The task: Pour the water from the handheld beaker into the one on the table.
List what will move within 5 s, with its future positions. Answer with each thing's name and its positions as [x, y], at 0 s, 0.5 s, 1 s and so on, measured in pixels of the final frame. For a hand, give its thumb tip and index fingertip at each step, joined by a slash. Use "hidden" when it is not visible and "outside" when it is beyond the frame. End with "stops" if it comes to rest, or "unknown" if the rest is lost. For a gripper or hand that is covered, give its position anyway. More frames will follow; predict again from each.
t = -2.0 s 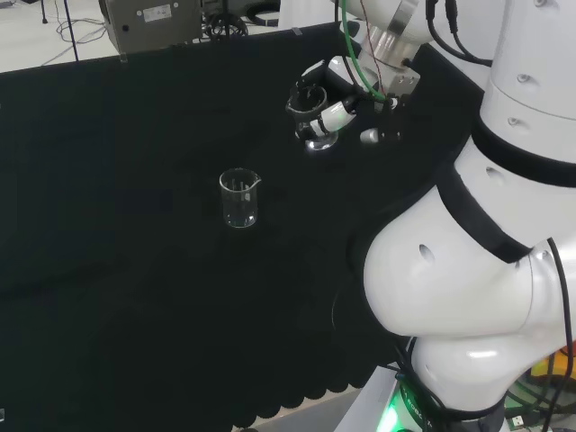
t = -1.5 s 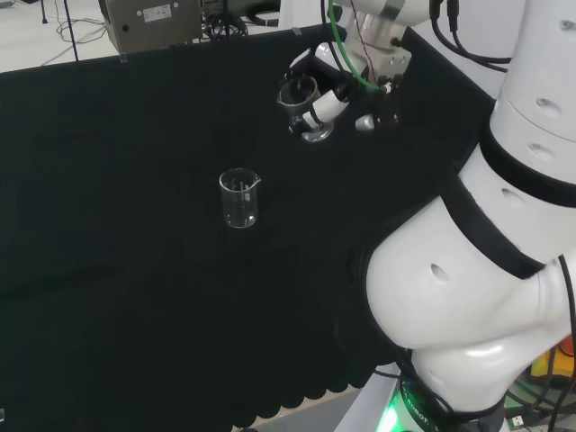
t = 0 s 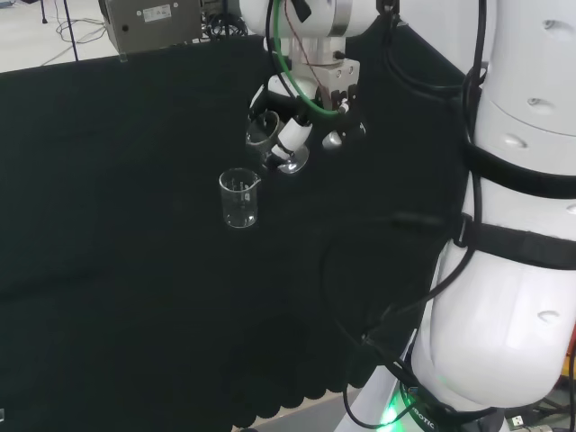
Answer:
clear glass beaker: [277, 142] [275, 160] [278, 162] [277, 162] [276, 161] [277, 160] [276, 159] [275, 157] [274, 156] stops
robot hand: [268, 165]/[253, 122] [268, 181]/[249, 140] [273, 183]/[251, 143] [273, 182]/[249, 144] [273, 181]/[247, 147] [274, 182]/[248, 149] [274, 181]/[248, 149] [273, 180]/[249, 148] [272, 179]/[249, 147] [270, 178]/[249, 147] [267, 177]/[248, 146]

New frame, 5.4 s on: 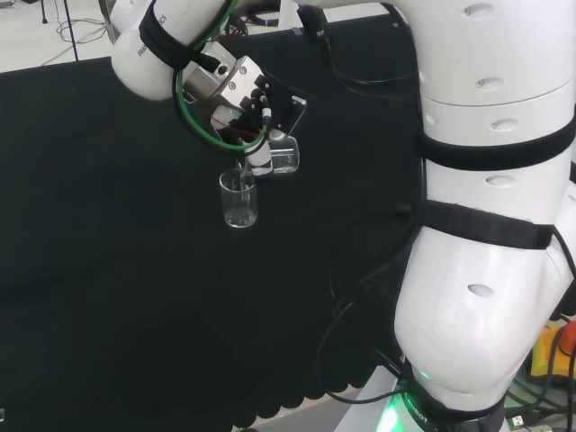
clear glass beaker: [268, 157] [268, 156] [268, 156] [268, 154] [267, 153] [267, 153] [267, 152] [268, 152] [271, 149] [270, 142] [271, 137]
robot hand: [264, 176]/[247, 146] [264, 176]/[247, 145] [264, 175]/[246, 145] [263, 175]/[244, 144] [263, 174]/[243, 143] [262, 174]/[242, 143] [263, 173]/[243, 143] [264, 172]/[244, 142] [265, 168]/[247, 138] [265, 162]/[243, 131] [265, 160]/[244, 121]

